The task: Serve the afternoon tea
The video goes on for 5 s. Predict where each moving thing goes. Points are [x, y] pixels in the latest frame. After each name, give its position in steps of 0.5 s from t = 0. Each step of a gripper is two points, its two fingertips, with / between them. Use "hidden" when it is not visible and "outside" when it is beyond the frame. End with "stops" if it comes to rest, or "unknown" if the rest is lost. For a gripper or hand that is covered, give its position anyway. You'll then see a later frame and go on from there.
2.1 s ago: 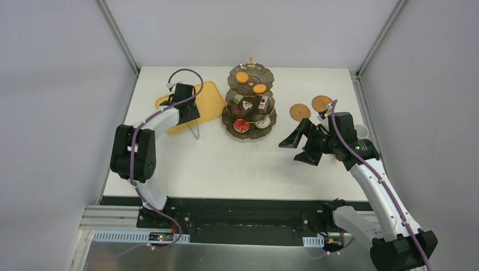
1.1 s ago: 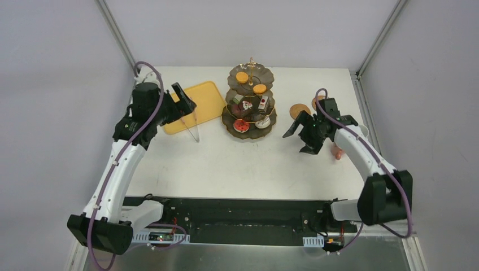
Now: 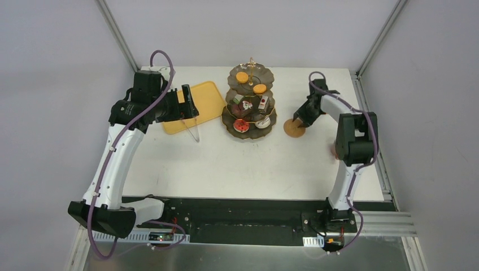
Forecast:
round woven coaster: [294, 128] [265, 161] [247, 159] stops
pink mug: [342, 146] [342, 146] [342, 146] [342, 146] [342, 146] [342, 146] [340, 147] [337, 146] [333, 145] [292, 143] [258, 146]
robot's left gripper: [178, 115]/[198, 112] [180, 116]/[201, 114] [174, 123]/[196, 119] [170, 126]/[191, 118] [174, 123]/[196, 120] [178, 125]/[201, 127] [173, 123]/[196, 126] [177, 116]/[200, 117] [179, 118]/[202, 117] [176, 123]/[199, 123] [173, 124]/[196, 125]
robot's right gripper: [294, 122]/[299, 126] [262, 158]/[269, 160] [236, 151]/[243, 151] [236, 156]/[246, 155] [248, 126]/[264, 126] [336, 118]/[351, 133] [344, 147]/[353, 159] [340, 150]/[346, 158] [341, 151]/[342, 152] [279, 150]/[280, 151] [255, 156]/[255, 157]

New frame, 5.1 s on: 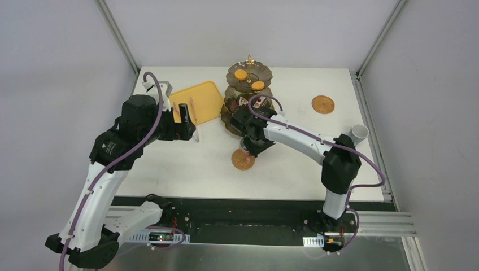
round woven coaster: [323, 105] [323, 105] [323, 105] [323, 105] [323, 105] [323, 105] [323, 105] [323, 105] [323, 107] [313, 123] [285, 150]
robot's left gripper: [172, 125]/[195, 126] [167, 127]/[191, 130] [167, 127]/[190, 130] [166, 127]/[190, 130] [166, 127]/[190, 130] [166, 128]/[190, 131] [169, 126]/[193, 129] [165, 118]/[190, 117] [166, 113]/[191, 110] [180, 99]/[204, 98] [174, 102]/[199, 100]
robot's right gripper: [251, 153]/[251, 154] [248, 158]/[249, 159] [247, 156]/[247, 157] [247, 159]/[247, 160] [246, 159]/[248, 162] [246, 148]/[257, 158] [300, 118]/[315, 126] [319, 99]/[324, 104] [321, 99]/[327, 104] [316, 116]/[322, 121] [271, 153]/[278, 155]

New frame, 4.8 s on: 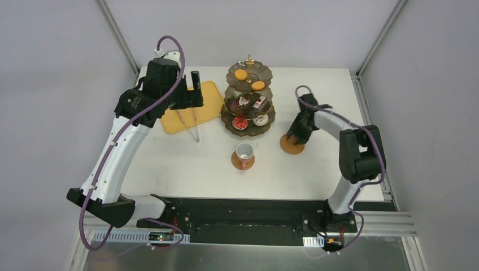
round woven coaster: [293, 144] [275, 157] stops
blue-grey mug: hidden [357, 135] [357, 135] [357, 135] [357, 135] [357, 135] [357, 135] [356, 136] [351, 136] [307, 145] [284, 151]
robot's left gripper: [177, 100]/[202, 98] [173, 101]/[198, 100] [173, 99]/[198, 99] [173, 98]/[199, 98] [173, 98]/[198, 98] [170, 96]/[196, 97] [169, 96]/[195, 97] [165, 100]/[192, 100] [163, 103]/[190, 103] [172, 102]/[198, 102] [174, 103]/[199, 103]
robot's right gripper: [288, 140]/[295, 143] [270, 153]/[277, 156] [272, 154]/[280, 157] [269, 114]/[283, 120] [369, 107]/[381, 127] [362, 137]/[370, 151] [359, 138]/[365, 149] [359, 141]/[364, 148] [357, 142]/[357, 143] [301, 147]/[302, 148] [285, 155]/[286, 156]

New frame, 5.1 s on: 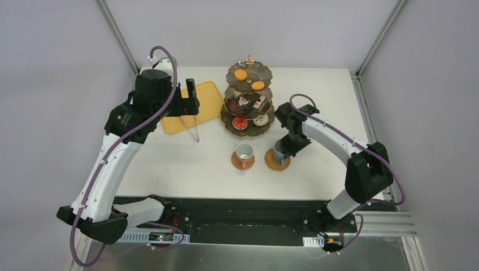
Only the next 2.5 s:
robot's left gripper: [173, 103]/[198, 103] [172, 103]/[198, 103] [172, 103]/[198, 103] [172, 103]/[198, 103] [171, 97]/[197, 96] [150, 61]/[179, 54]
robot's right gripper: [285, 156]/[286, 157] [284, 156]/[285, 157] [284, 157]/[285, 159] [282, 154]/[288, 160] [293, 104]/[312, 119] [339, 69]/[364, 84]

